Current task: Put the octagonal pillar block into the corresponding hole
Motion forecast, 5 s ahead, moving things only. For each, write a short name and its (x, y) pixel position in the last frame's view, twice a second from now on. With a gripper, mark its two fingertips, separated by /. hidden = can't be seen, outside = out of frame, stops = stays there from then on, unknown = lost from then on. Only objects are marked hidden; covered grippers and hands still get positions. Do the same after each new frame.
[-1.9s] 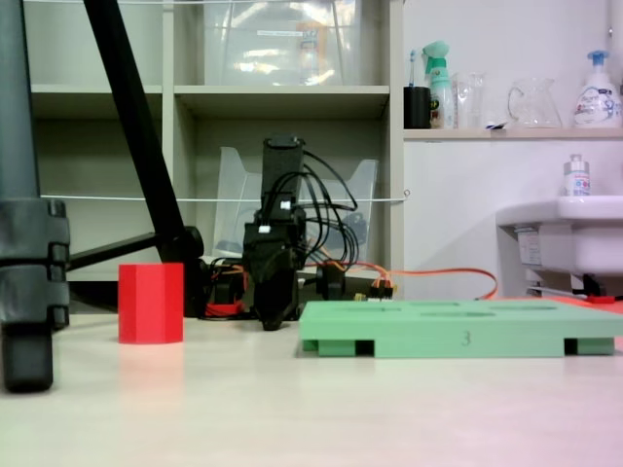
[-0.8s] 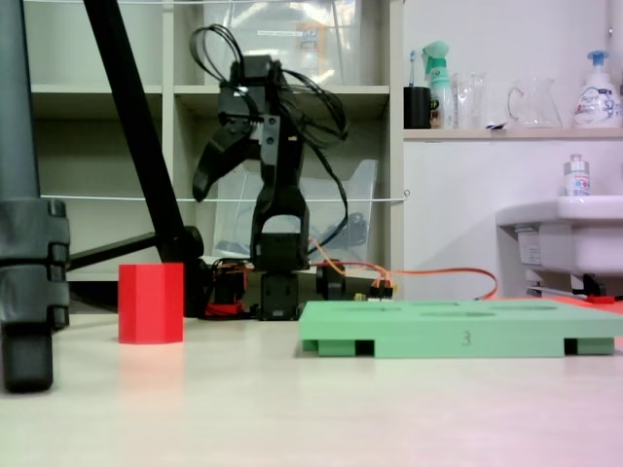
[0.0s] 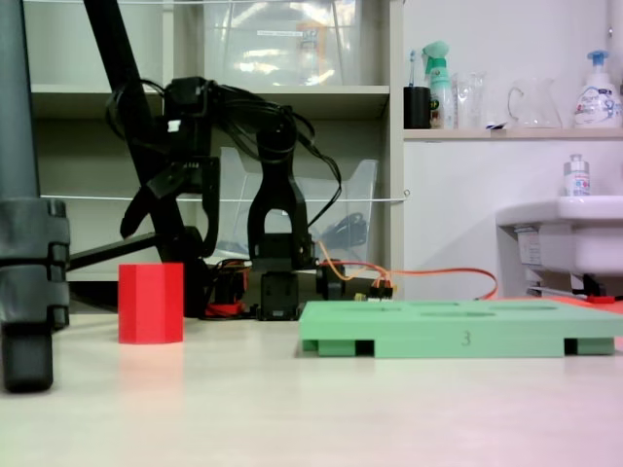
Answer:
red octagonal pillar block: (151, 303) (151, 303) (151, 303) (152, 303) (160, 296) (208, 255) (313, 211) (407, 237) (452, 260) (457, 271) (454, 274)
black robot gripper: (125, 236)/(208, 255) (119, 254)/(205, 273) (110, 266)/(194, 288) (109, 275)/(193, 295) (117, 273)/(199, 291) (175, 231)/(251, 247) (275, 190)/(354, 198) (362, 222)/(445, 218) (403, 248)/(489, 241) (409, 261)/(494, 255) (407, 267)/(493, 256)

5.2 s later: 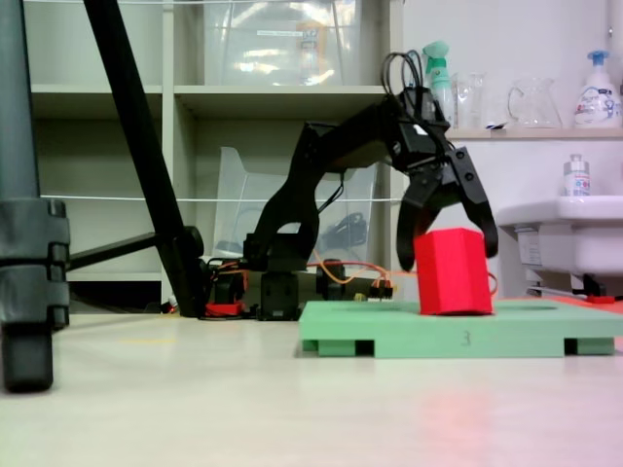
red octagonal pillar block: (453, 275) (455, 273) (455, 275) (454, 278) (456, 281) (456, 281) (457, 305) stops

